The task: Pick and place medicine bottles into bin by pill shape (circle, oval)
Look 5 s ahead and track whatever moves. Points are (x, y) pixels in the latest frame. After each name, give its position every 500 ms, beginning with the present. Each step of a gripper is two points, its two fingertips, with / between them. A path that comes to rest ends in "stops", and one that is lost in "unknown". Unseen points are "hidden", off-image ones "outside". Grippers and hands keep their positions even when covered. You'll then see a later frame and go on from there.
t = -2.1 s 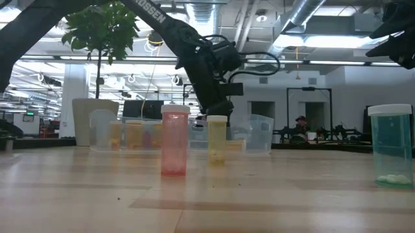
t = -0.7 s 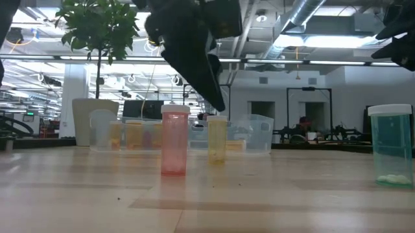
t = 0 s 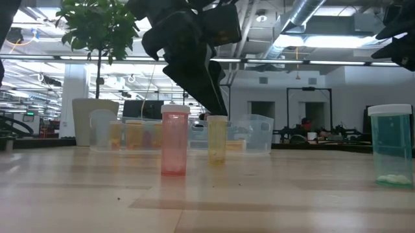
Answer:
yellow pill bottle: (217, 140) (217, 140) (217, 140) (219, 129) (217, 124) (214, 122) (210, 126) (212, 131) (210, 137) stops
robot's left gripper: (225, 117)/(219, 114) (224, 117)/(219, 114) (224, 127)/(218, 124) (225, 122)/(222, 121) (226, 83)/(229, 80) (216, 93)/(219, 92) (210, 117)/(214, 117) (213, 122)/(217, 122) (211, 122)/(216, 122) (218, 96)/(225, 96) (231, 54)/(237, 46)

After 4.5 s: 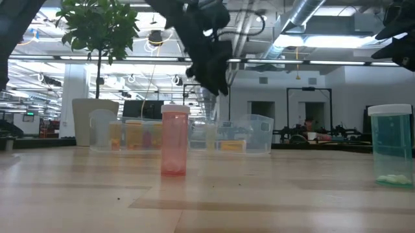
red pill bottle: (174, 140) (174, 140) (174, 140) (174, 140) (174, 140) (164, 152) (153, 158) (154, 158) (167, 144) (206, 77) (229, 38)
robot's left gripper: (218, 96)/(225, 96) (231, 54)/(237, 46) (225, 21)/(231, 1) (211, 24)/outside (191, 97)/(180, 82) (185, 113)/(176, 108) (154, 129)/(169, 126) (150, 158)/(177, 155) (149, 167)/(166, 167) (176, 136)/(181, 135) outside
robot's right gripper: (375, 39)/(372, 56) (376, 40)/(373, 57) (377, 43)/(375, 60) (377, 43)/(375, 60) (377, 43)/(375, 60) (377, 43)/(375, 60) (377, 43)/(375, 60) (379, 46)/(376, 62) (379, 46)/(376, 62) (374, 38)/(371, 55) (342, 9)/(336, 28)

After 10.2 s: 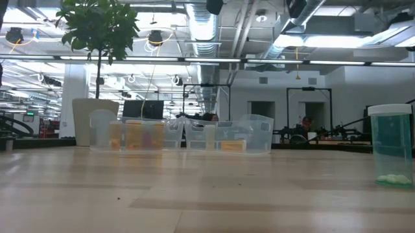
red pill bottle: hidden hidden (303, 16) (299, 17) (293, 20) (287, 27) (285, 26) (283, 24) (282, 24) (283, 27) (286, 31)
robot's left gripper: outside (271, 7)/outside (268, 17)/outside (275, 7)/outside (270, 18)/outside (265, 24)/outside (265, 24)/outside (262, 31)/outside (267, 37)/(279, 5) (275, 33)/outside (277, 33)/(288, 4)
robot's right gripper: outside outside (307, 12)/(301, 22) (299, 16)/(293, 27) (296, 26)/(291, 36) (289, 20)/(284, 30) (287, 23)/(282, 33) (285, 22)/(280, 33) (285, 22)/(280, 32) (287, 27)/(282, 37) (289, 30)/(284, 40)

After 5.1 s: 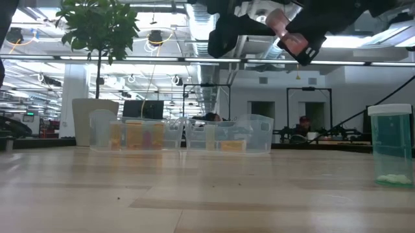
red pill bottle: (287, 32) (289, 30) (291, 28) (290, 29) (290, 30) (289, 31) (287, 36) (277, 53) (262, 82) (248, 111) (243, 125)
robot's left gripper: (278, 31)/(288, 5) (281, 26)/(290, 3) (283, 21)/(289, 3) (279, 26)/(289, 0) (279, 28)/(287, 9) (280, 27)/(286, 13) (279, 30)/(285, 17) (264, 55)/(270, 46) (232, 82)/(238, 79) (233, 113)/(239, 112) (240, 121)/(245, 120)
robot's right gripper: (290, 31)/(285, 41) (292, 30)/(286, 40) (293, 29)/(287, 39) (294, 29)/(288, 39) (293, 28)/(287, 38) (293, 28)/(287, 38) (299, 21)/(286, 45) (345, 27)/(330, 51) (355, 25)/(343, 48) (353, 33)/(342, 55) (352, 33)/(342, 55)

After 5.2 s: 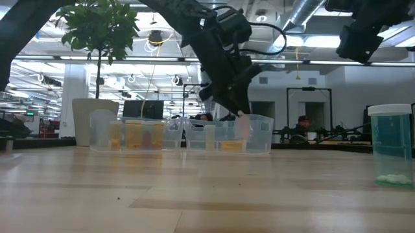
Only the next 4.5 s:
red pill bottle: (243, 126) (243, 135) stops
robot's left gripper: (242, 117)/(247, 116) (239, 127)/(244, 126) (239, 128)/(245, 127) (239, 126)/(249, 126) (239, 111)/(249, 110) (255, 70)/(265, 63) (306, 10)/outside (385, 6)/outside outside (382, 90)/outside
robot's right gripper: (352, 32)/(342, 54) (352, 32)/(342, 54) (352, 33)/(342, 54) (352, 33)/(342, 54) (353, 32)/(343, 54) (397, 25)/(379, 52) outside outside outside outside

